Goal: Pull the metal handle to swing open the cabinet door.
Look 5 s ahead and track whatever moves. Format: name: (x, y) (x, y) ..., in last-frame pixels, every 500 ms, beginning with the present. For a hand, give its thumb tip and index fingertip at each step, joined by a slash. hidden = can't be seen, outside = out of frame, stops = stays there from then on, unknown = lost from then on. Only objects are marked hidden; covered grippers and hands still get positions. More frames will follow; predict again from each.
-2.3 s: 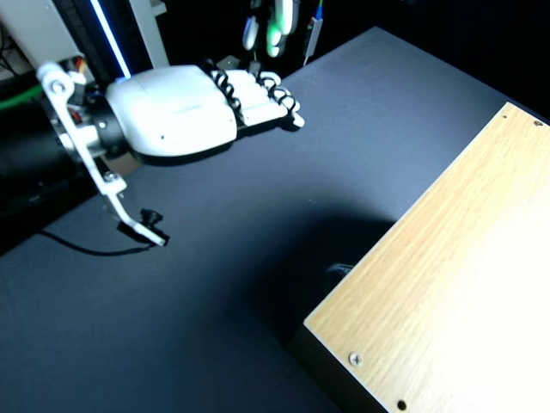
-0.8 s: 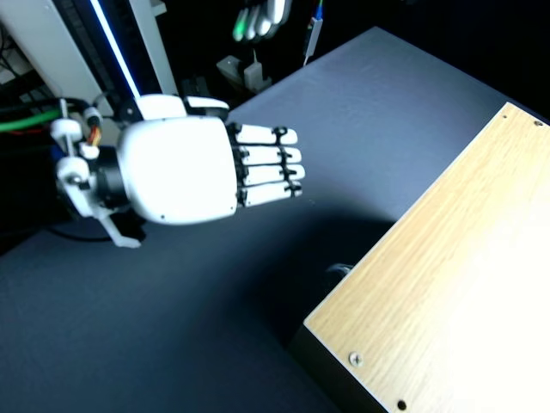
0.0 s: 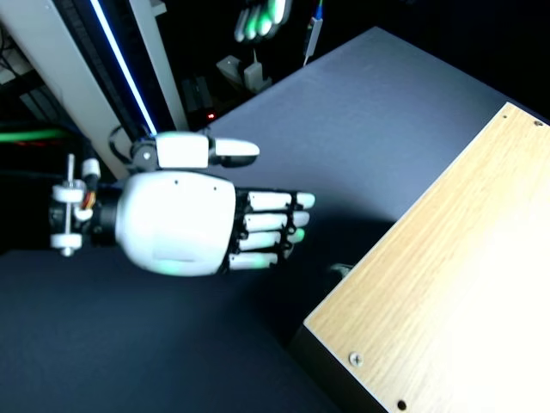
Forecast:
brown cabinet door with metal handle: (378, 246) (378, 246) (378, 246) (378, 246) (378, 246) (378, 246) (378, 246) (371, 241) (363, 234) (358, 227) (360, 229)
left white robot hand: (260, 151)/(315, 200) (259, 174)/(311, 228) (258, 199)/(305, 257) (257, 225)/(299, 284) (267, 240)/(304, 296) (288, 242)/(321, 297) (303, 242)/(334, 295) (301, 228)/(328, 281) (295, 212)/(317, 265) (286, 200)/(305, 252) (278, 202)/(301, 257)

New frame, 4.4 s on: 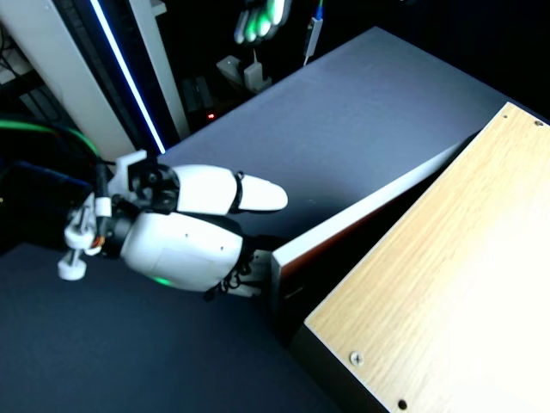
brown cabinet door with metal handle: (357, 226) (359, 228) (361, 231) (363, 233) (364, 235) (366, 237) (369, 240) (374, 244) (371, 241) (358, 227) (355, 222)
left white robot hand: (287, 200)/(306, 251) (280, 201)/(302, 256) (272, 203)/(298, 261) (271, 207)/(298, 266) (275, 211)/(301, 272) (279, 216)/(304, 277) (284, 220)/(310, 280) (289, 223)/(319, 283) (294, 215)/(321, 274) (284, 197)/(307, 250) (275, 187)/(296, 244)

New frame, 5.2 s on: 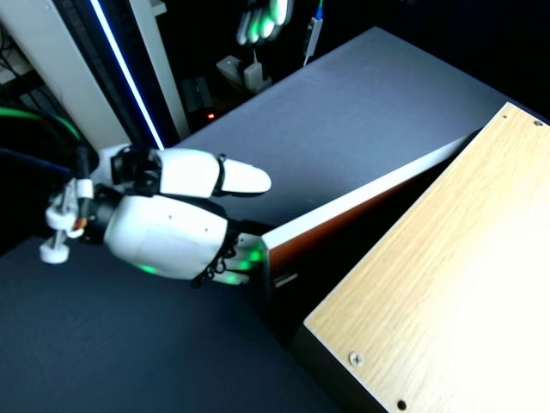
left white robot hand: (271, 183)/(292, 241) (254, 179)/(285, 236) (236, 171)/(279, 228) (209, 168)/(268, 216) (200, 211)/(258, 248) (206, 245)/(265, 281) (210, 250)/(267, 286) (217, 261)/(274, 296) (202, 269)/(259, 304) (187, 295)/(244, 336) (207, 285)/(261, 329)

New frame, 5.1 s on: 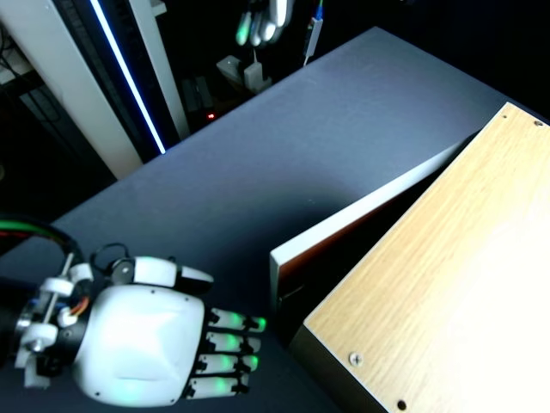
brown cabinet door with metal handle: (357, 226) (357, 226) (357, 226) (355, 223) (350, 212) (347, 196) (343, 181) (343, 168) (347, 159) (352, 150) (356, 143)
left white robot hand: (213, 281)/(266, 324) (232, 282)/(278, 334) (247, 272)/(293, 324) (250, 267)/(288, 317) (243, 251)/(277, 294) (233, 225)/(273, 263) (222, 200)/(269, 233) (220, 176)/(272, 204) (230, 153)/(286, 179) (240, 130)/(299, 154) (245, 111)/(307, 134)

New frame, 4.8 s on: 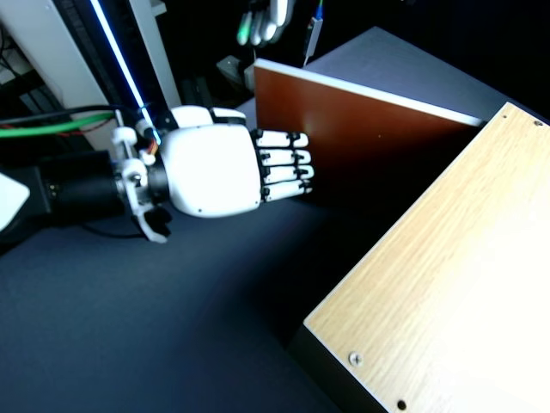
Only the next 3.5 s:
brown cabinet door with metal handle: (354, 145) (358, 140) (363, 135) (370, 129) (376, 126) (381, 124) (387, 122) (390, 120)
left white robot hand: (246, 116)/(308, 139) (244, 104)/(306, 126) (243, 91)/(304, 111) (243, 78)/(302, 95) (251, 76)/(308, 91) (266, 83)/(321, 98) (281, 89)/(334, 105) (290, 93)/(341, 109)

